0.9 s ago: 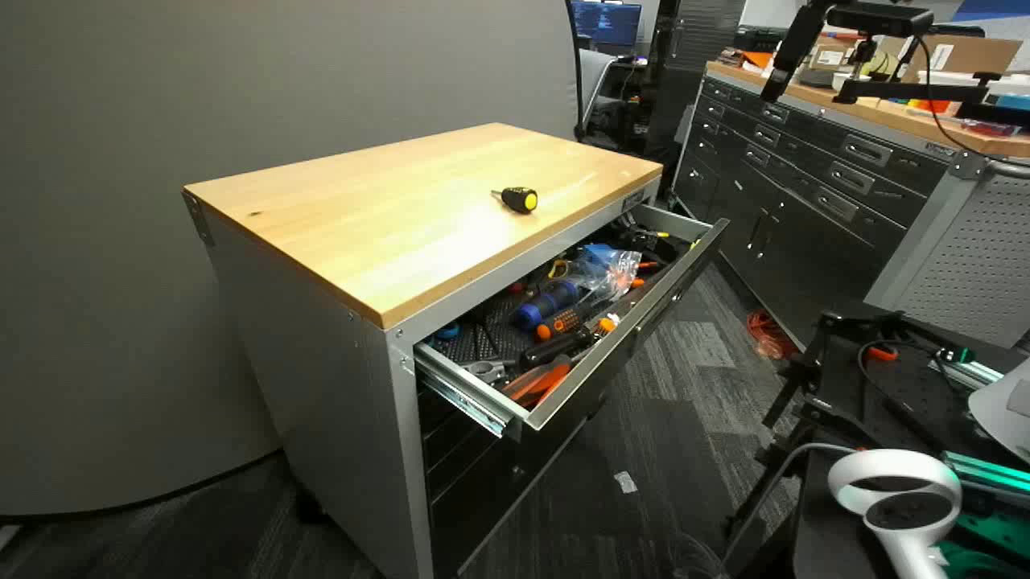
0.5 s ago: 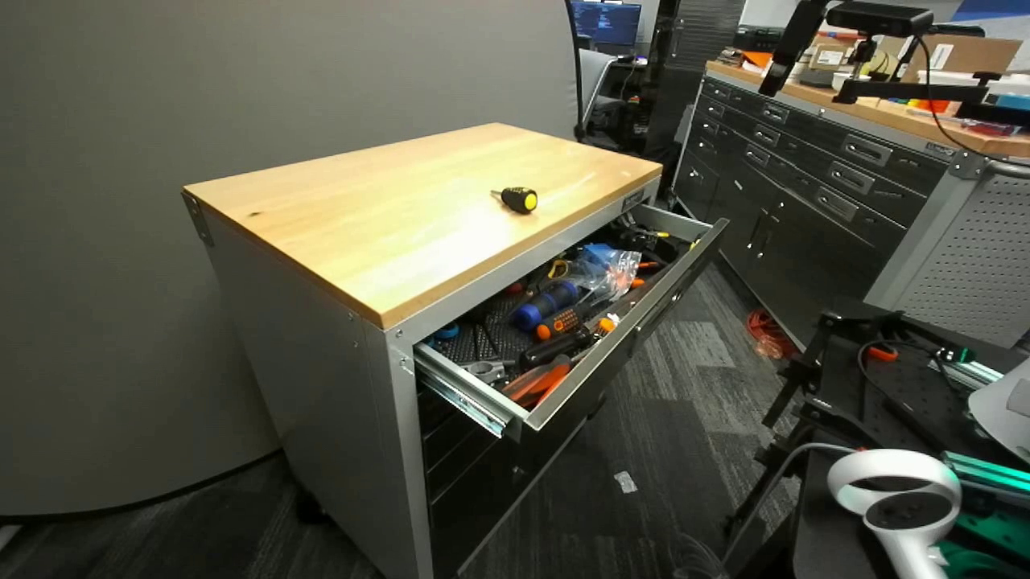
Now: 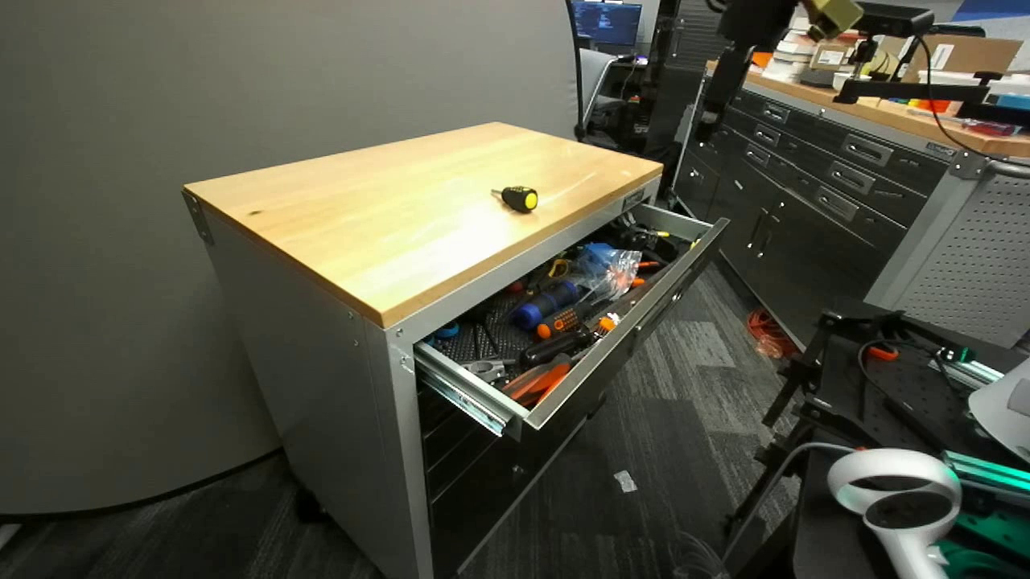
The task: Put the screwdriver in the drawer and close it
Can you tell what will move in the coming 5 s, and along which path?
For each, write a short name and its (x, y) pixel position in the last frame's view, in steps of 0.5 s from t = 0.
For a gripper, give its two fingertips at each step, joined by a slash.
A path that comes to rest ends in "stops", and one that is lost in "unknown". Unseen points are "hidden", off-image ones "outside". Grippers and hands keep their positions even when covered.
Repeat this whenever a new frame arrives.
black and yellow stubby screwdriver: (517, 199) (517, 199) (517, 199) (517, 199) (523, 199) (594, 205) (620, 228) (627, 263) (626, 283) (615, 278) (600, 272)
black metal tool drawer: (575, 317) (575, 317) (575, 317) (575, 317) (575, 317) (575, 317) (575, 317) (575, 317) (575, 317) (564, 313) (541, 306)
gripper: (711, 131)/(703, 141) (598, 162)/(577, 176) (544, 178)/(510, 188) (531, 192)/(503, 200) (525, 200)/(512, 204) (595, 209)/(586, 215) (622, 224)/(614, 230) (644, 237)/(627, 250) (711, 253)/(707, 270) (701, 294)/(696, 306) (642, 287)/(642, 288)

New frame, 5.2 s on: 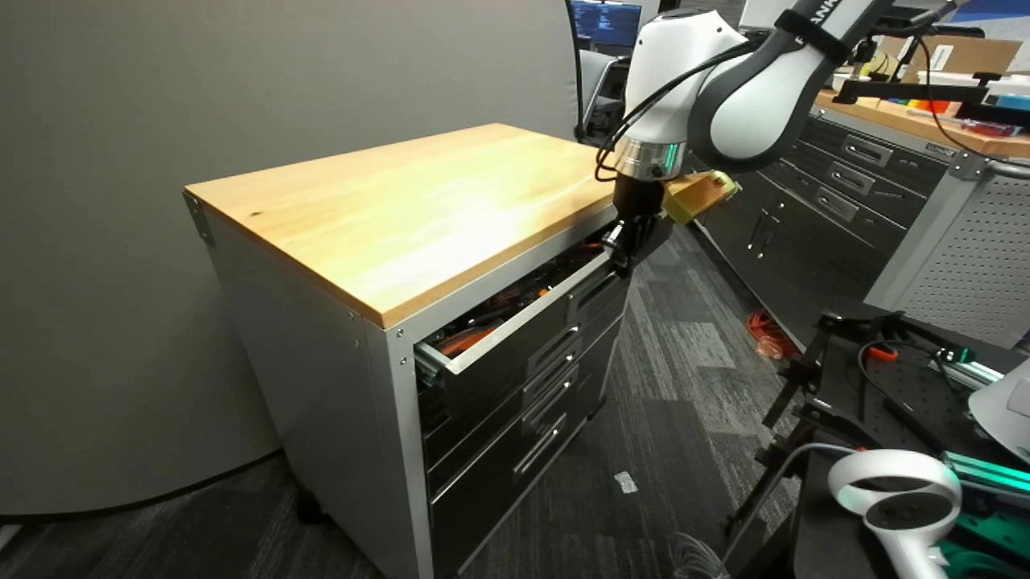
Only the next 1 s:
gripper: (622, 276)/(622, 276) (599, 254)/(598, 254) (601, 245)/(594, 249)

